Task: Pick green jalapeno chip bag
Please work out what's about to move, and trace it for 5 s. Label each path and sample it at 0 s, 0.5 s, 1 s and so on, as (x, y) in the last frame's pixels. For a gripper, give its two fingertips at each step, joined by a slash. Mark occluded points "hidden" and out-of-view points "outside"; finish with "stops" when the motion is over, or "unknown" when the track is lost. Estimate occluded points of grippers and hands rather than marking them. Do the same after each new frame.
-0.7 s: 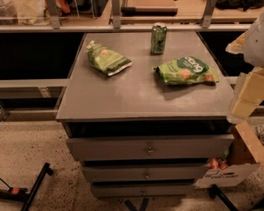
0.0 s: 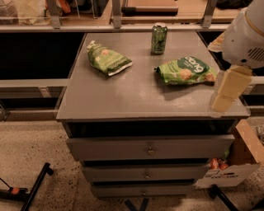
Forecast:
robot gripper with tan fingers: (216, 115)/(209, 48) (190, 107)/(187, 46) (165, 100)/(165, 44) (143, 93)/(146, 42) (130, 86)/(135, 41) (120, 81)/(126, 40) (115, 79)/(122, 40) (110, 76)/(118, 41) (105, 76)/(114, 43) (101, 76)/(111, 47) (99, 75)/(109, 54)

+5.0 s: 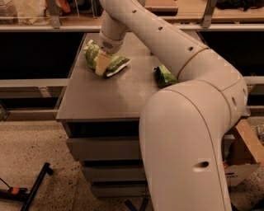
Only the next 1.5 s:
green jalapeno chip bag: (105, 60) (102, 56) (99, 53) (97, 50)
robot gripper with tan fingers: (99, 75)/(109, 54) (101, 68)/(108, 52) (102, 62)/(107, 51) (103, 57)/(106, 50)

